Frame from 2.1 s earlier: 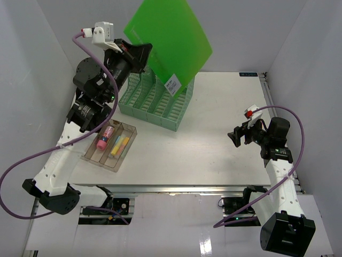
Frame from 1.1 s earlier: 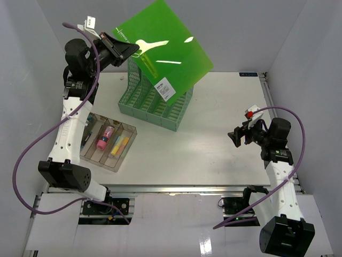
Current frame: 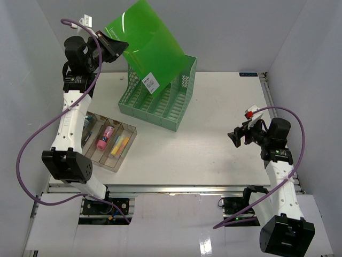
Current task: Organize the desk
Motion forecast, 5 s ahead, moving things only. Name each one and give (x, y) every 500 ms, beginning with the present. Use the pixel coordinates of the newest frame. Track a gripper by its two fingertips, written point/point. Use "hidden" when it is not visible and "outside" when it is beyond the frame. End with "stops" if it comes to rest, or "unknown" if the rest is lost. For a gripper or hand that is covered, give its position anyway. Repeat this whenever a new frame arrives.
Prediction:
green plastic folder: (148, 48) (154, 57) (156, 58) (155, 57) (155, 57) (158, 59) (163, 62) (164, 64) (160, 63) (163, 65) (173, 73)
robot's left gripper: (127, 43)/(127, 43) (133, 53)/(133, 53) (135, 53)/(135, 53) (135, 52)/(135, 52) (135, 53)/(135, 53) (142, 54)/(142, 54) (154, 60)/(154, 60) (149, 59)/(149, 59) (144, 58)/(144, 58) (150, 61)/(150, 61) (164, 70)/(164, 70)

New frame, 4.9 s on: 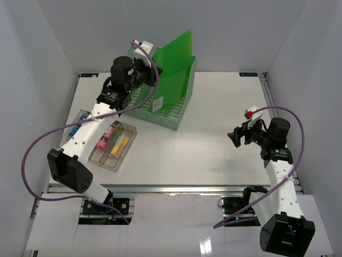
green plastic folder: (172, 72) (178, 75) (181, 77) (180, 76) (180, 77) (183, 84) stops
robot's left gripper: (162, 69)/(162, 69) (173, 73)/(173, 73) (174, 77)/(174, 77) (174, 78)/(174, 78) (172, 80)/(177, 83) (164, 78)/(180, 87) (146, 105)/(161, 116) (139, 131)/(153, 141) stops
robot's right gripper: (228, 133)/(242, 124) (228, 133)/(242, 124) (228, 133)/(242, 124) (228, 133)/(242, 124) (228, 134)/(242, 124) (228, 134)/(242, 124) (228, 133)/(242, 124) (236, 129)/(253, 125) (242, 126)/(259, 125) stops

